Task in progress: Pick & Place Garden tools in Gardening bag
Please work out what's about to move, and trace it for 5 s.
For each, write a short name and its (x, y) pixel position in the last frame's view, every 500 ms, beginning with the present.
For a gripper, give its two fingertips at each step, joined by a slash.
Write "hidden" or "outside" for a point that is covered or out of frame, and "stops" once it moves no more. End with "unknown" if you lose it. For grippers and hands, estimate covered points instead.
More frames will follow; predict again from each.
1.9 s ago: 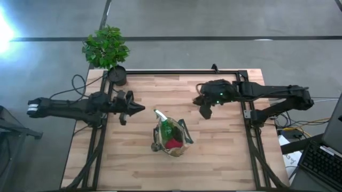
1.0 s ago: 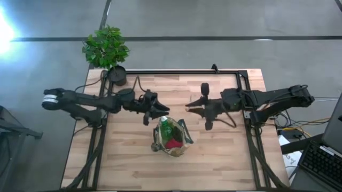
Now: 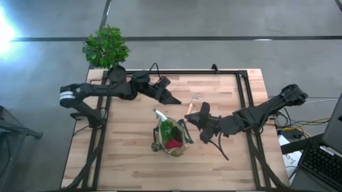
small hand rake with wooden handle: (191, 107) (190, 108) (189, 107) (189, 108) (190, 108) (188, 105) (183, 102) (179, 102) (177, 100) (173, 96) (163, 93)
robot's left gripper: (181, 104)/(180, 103) (189, 107)/(189, 106) (189, 109)/(189, 108) (189, 111)/(190, 109) (190, 110)/(190, 109) (190, 109)/(189, 108) (185, 102)/(184, 104) (181, 102)/(181, 104) (178, 99)/(178, 102) (175, 98)/(176, 100) (167, 96)/(167, 98)
robot's right gripper: (186, 119)/(186, 118) (185, 120)/(184, 119) (184, 118)/(184, 116) (183, 119)/(183, 118) (183, 121)/(183, 120) (185, 119)/(185, 112) (202, 120)/(205, 111) (213, 115)/(216, 107) (215, 115)/(218, 109) (204, 128)/(206, 122) (192, 121)/(192, 114)

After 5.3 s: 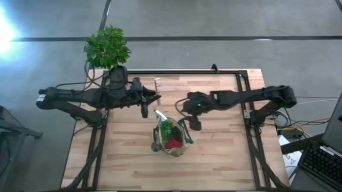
small hand rake with wooden handle: (158, 91) (149, 90) stops
beige gardening bag with green handles: (172, 137) (172, 137) (172, 137) (172, 137) (171, 137) (175, 139) (179, 135) (184, 130) (187, 128) stops
green spray bottle with white nozzle: (165, 126) (165, 126) (165, 126) (165, 126) (164, 127) (165, 135) (167, 135) (171, 133) (175, 132) stops
robot's left gripper: (160, 93)/(161, 95) (151, 91)/(152, 94) stops
robot's right gripper: (183, 119)/(182, 113) (175, 127)/(173, 122) (178, 150)/(176, 145) (176, 152)/(174, 147) (176, 149)/(176, 148) (192, 146)/(192, 146) (195, 134)/(195, 134) (199, 130)/(199, 130) (200, 122)/(200, 122) stops

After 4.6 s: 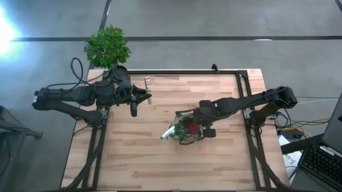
small hand rake with wooden handle: (148, 90) (149, 91) (149, 91) (149, 92) (151, 103) (155, 113) (163, 120) (168, 123) (170, 124) stops
robot's left gripper: (151, 92)/(151, 94) (151, 92)/(152, 95) (151, 92)/(152, 95) (151, 93)/(151, 96) (157, 106)/(157, 109) (155, 115)/(155, 117) (166, 123)/(166, 125) (170, 126)/(170, 129) (171, 126)/(171, 129) (171, 130)/(171, 133) (173, 130)/(173, 134)
robot's right gripper: (200, 122)/(200, 122) (201, 124)/(200, 120) (202, 128)/(201, 120) (204, 127)/(204, 119) (206, 125)/(206, 118) (201, 125)/(200, 118) stops

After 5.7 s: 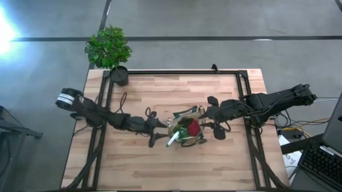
robot's left gripper: (168, 128)/(168, 136) (162, 117)/(164, 122) (166, 117)/(166, 117) (168, 123)/(168, 123) (167, 129)/(167, 129) (166, 125)/(166, 125) (160, 113)/(160, 113) (145, 112)/(145, 112) (140, 114)/(140, 114) stops
robot's right gripper: (200, 126)/(199, 120) (200, 126)/(199, 120) (200, 125)/(199, 120) (200, 125)/(199, 120) (200, 125)/(199, 120) (200, 125)/(199, 120) (200, 123)/(199, 121) (213, 115)/(213, 115) (218, 113)/(218, 113) (220, 115)/(220, 115) (218, 121)/(218, 121)

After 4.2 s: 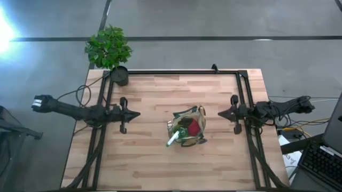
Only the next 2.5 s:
robot's right gripper: (218, 114)/(218, 114) (220, 116)/(220, 116) (217, 121)/(217, 121) stops

